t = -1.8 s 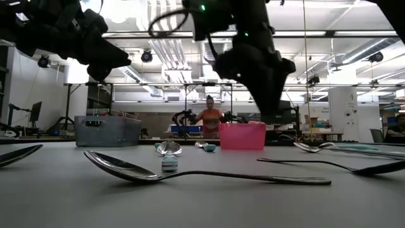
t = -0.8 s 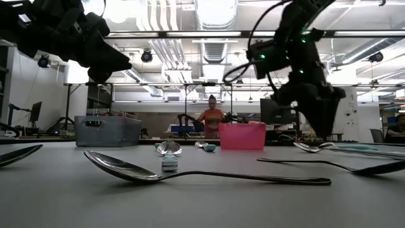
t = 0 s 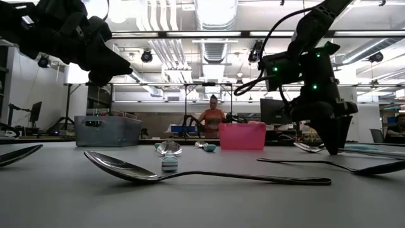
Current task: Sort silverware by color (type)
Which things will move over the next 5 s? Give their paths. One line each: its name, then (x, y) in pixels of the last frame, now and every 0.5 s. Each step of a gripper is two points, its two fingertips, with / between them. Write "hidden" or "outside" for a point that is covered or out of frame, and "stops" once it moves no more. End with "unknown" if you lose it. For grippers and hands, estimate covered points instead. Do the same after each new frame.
spoon with pale handle: (350, 151) (334, 141) (318, 131) (303, 121) (287, 110) (271, 99) (261, 97) (257, 107) (250, 113) (248, 114) (247, 114)
robot's left gripper: (131, 71)/(129, 66) (132, 73)/(130, 68) (132, 73)/(131, 68) (138, 61)/(136, 56) (140, 66)/(140, 61) (140, 68)/(141, 65) (141, 67)/(141, 64) (141, 67)/(141, 64) (141, 67)/(141, 64) (141, 65)/(142, 61) (143, 54)/(144, 51)
robot's right gripper: (334, 159)/(340, 157) (333, 159)/(335, 159) (319, 150)/(319, 150) (261, 100)/(261, 101) (230, 62)/(231, 62) (248, 87)/(248, 88) (260, 99)/(260, 99) (246, 114)/(246, 114) (244, 118)/(245, 118) (242, 119)/(242, 119) (240, 119)/(240, 119)

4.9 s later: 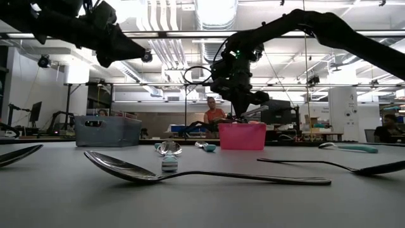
spoon with pale handle: (247, 114) (247, 116) (247, 117) (247, 117) (247, 117) (247, 117) (246, 117) (245, 117) (245, 117) (245, 122) (246, 128)
robot's left gripper: (143, 55)/(144, 52) (143, 56)/(144, 53) (143, 57)/(144, 53) (143, 54)/(143, 50) (123, 45)/(121, 40) (109, 48)/(104, 43) (105, 56)/(101, 51) (107, 56)/(103, 51) stops

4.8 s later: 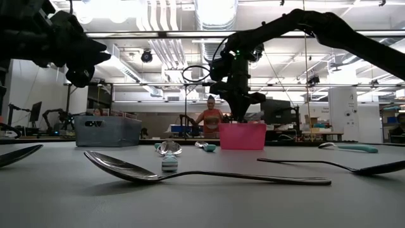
robot's left gripper: (109, 57)/(106, 50) (108, 69)/(105, 62) (107, 83)/(106, 75) (111, 61)/(110, 52) (112, 48)/(114, 36) (46, 71)/(49, 60) outside outside outside outside outside
robot's right gripper: (236, 120)/(240, 121) (229, 103)/(234, 104) (194, 54)/(196, 56) (193, 59)/(195, 61) (197, 53)/(199, 55) (200, 58)/(201, 59) (203, 58)/(204, 59) (203, 58)/(204, 59) (206, 65)/(207, 66) stops

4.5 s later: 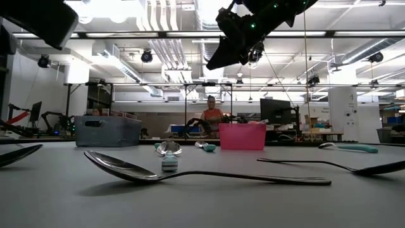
dark metal spoon: (11, 157) (11, 157) (11, 157) (12, 157) (13, 160) (35, 139) (80, 87) (116, 53) (122, 70) (119, 91) (108, 105)
robot's left gripper: outside outside outside outside outside outside (68, 51)/(68, 51) (119, 52)/(119, 52) (122, 71)/(122, 71) (116, 95)/(116, 95) (110, 115)/(110, 115)
robot's right gripper: (207, 67)/(208, 68) (207, 67)/(208, 68) (207, 68)/(208, 69) (208, 70)/(209, 71) (209, 70)/(210, 71) (211, 73)/(212, 74) (222, 74)/(222, 75) (231, 77)/(231, 78) (226, 45)/(227, 46) stops

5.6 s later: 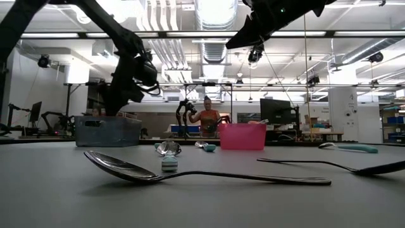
dark metal spoon: (106, 110) (108, 115) (110, 120) hidden hidden hidden hidden hidden hidden hidden hidden
robot's left gripper: (107, 119)/(107, 119) (106, 126)/(106, 126) (107, 132)/(107, 132) (108, 132)/(108, 132) (128, 113)/(129, 114) (149, 88)/(150, 88) (132, 83)/(131, 82) (118, 81)/(118, 80) (116, 46)/(115, 45) (102, 44)/(100, 42) (92, 39)/(90, 36)
robot's right gripper: (225, 46)/(225, 47) (225, 47)/(225, 48) (226, 47)/(226, 48) (226, 48)/(226, 49) (226, 48)/(226, 49) (224, 44)/(224, 45) (223, 42)/(223, 44) (214, 49)/(215, 52) (192, 29)/(194, 34) (191, 47)/(194, 51) (205, 78)/(209, 81)

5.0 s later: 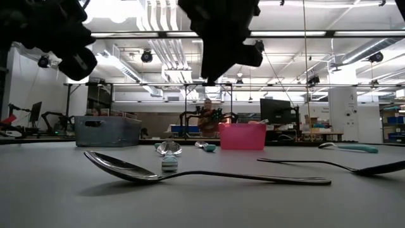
small spoon with teal handle: (206, 146) (206, 146) (206, 146) (206, 146) (206, 146) (206, 146) (206, 146) (206, 146) (201, 137) (193, 89) (185, 34)
robot's left gripper: (92, 39)/(90, 36) (109, 40)/(108, 38) (112, 36)/(110, 35) (112, 36)/(111, 34) (113, 38)/(111, 37) (113, 38)/(111, 37) (113, 38)/(112, 37) (114, 42)/(112, 40) (115, 45)/(114, 43) (122, 24)/(121, 22) (135, 12)/(134, 9)
robot's right gripper: (205, 78)/(209, 81) (208, 109)/(213, 109) (207, 133)/(211, 133) (202, 139)/(208, 139) (200, 138)/(212, 138) (201, 139)/(213, 139) (203, 150)/(215, 149) (205, 152)/(215, 152) (208, 152)/(212, 152) (200, 95)/(204, 95) (180, 24)/(184, 25)

